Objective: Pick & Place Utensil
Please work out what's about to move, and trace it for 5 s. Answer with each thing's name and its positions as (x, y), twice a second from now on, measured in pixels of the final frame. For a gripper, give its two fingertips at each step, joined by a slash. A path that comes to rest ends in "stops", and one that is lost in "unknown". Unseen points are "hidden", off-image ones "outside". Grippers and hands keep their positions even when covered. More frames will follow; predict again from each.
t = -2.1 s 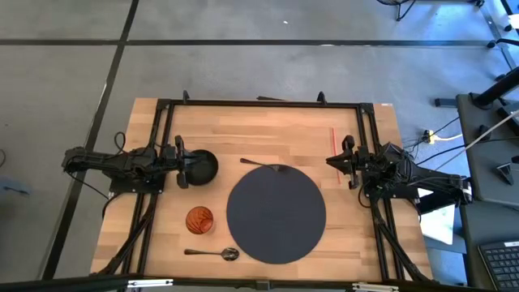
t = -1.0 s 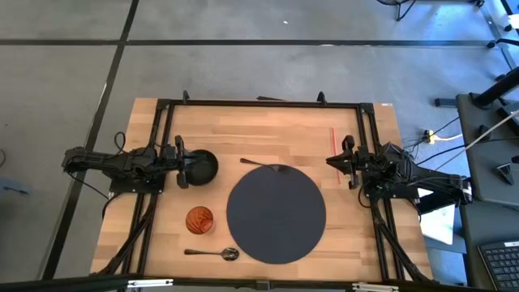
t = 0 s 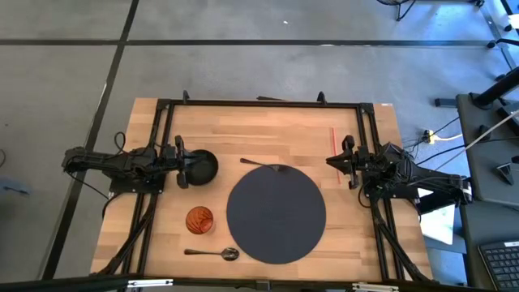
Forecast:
robot's left gripper: (206, 157)/(206, 157) (206, 157)/(206, 157) (206, 157)/(206, 157) (206, 157)/(206, 157) (204, 153)/(204, 153) (202, 148)/(202, 148) (202, 149)/(202, 149) (203, 150)/(203, 150) (202, 147)/(202, 147) (202, 147)/(202, 147) (201, 143)/(201, 143)

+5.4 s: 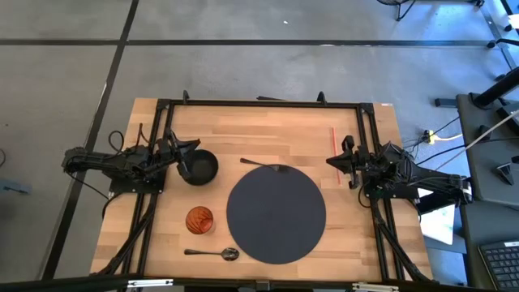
black bowl: (200, 167) (200, 167) (200, 167) (200, 167) (200, 167) (200, 167) (200, 167) (199, 167) (198, 167) (201, 162) (208, 153)
robot's right gripper: (327, 162)/(326, 161) (325, 150)/(325, 149) (285, 135)/(285, 134) (248, 148)/(248, 147) (240, 150)/(240, 149) (223, 158)/(223, 156) (227, 171)/(221, 165) (221, 171)/(214, 165) (217, 172)/(211, 166) (216, 171)/(214, 170) (219, 165)/(219, 164)

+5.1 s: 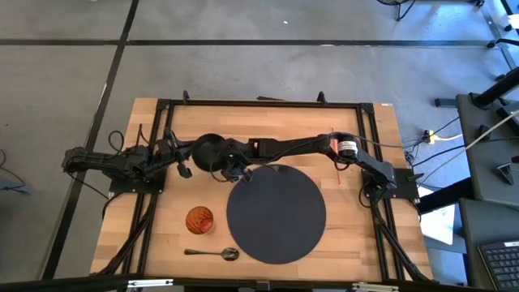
black bowl: (210, 152) (228, 161) (248, 170) (267, 178) (285, 187) (283, 194) (281, 201) (280, 208) stops
robot's right gripper: (222, 165)/(222, 164) (241, 175)/(241, 175) (274, 178)/(273, 178) (289, 199)/(289, 199) (290, 206)/(290, 206) (285, 222)/(285, 221) (283, 231)/(283, 230) (284, 228)/(283, 227) (285, 228)/(284, 228) (286, 231)/(284, 227) (285, 240)/(281, 235)

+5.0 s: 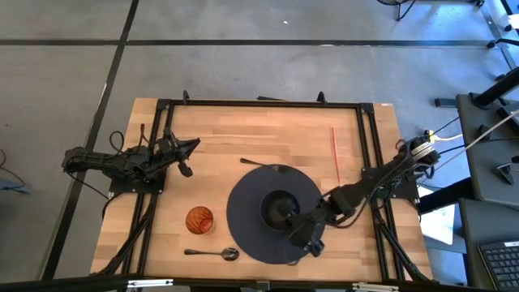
robot's left gripper: (200, 141)/(200, 141) (200, 140)/(200, 141) (200, 140)/(200, 141) (200, 140)/(200, 141) (200, 140)/(200, 141) (200, 140)/(200, 141) (200, 140)/(200, 141) (201, 147)/(201, 147) (212, 180)/(212, 180) (208, 205)/(208, 205) (202, 208)/(202, 208)
robot's right gripper: (285, 240)/(281, 235) (311, 205)/(311, 205) (324, 170)/(324, 170) (330, 165)/(330, 165) (328, 166)/(328, 166) stops

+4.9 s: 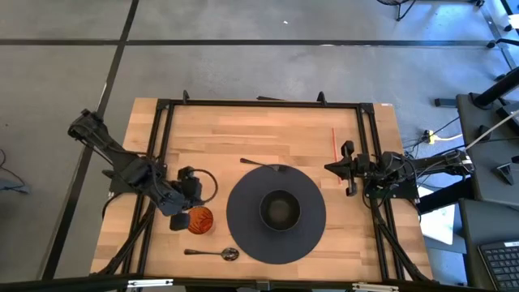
red translucent cup: (200, 221) (200, 221) (200, 221) (200, 221) (200, 221) (200, 221) (200, 221) (202, 221) (244, 191) (280, 171) (291, 164)
robot's left gripper: (203, 204)/(203, 204) (202, 217)/(202, 218) (212, 208)/(208, 217) (203, 197)/(202, 206) (200, 204)/(200, 214) (203, 207)/(202, 216) (207, 206)/(206, 214) (207, 209)/(207, 210) (236, 184)/(236, 184) (279, 145)/(279, 146) (291, 151)/(291, 151)

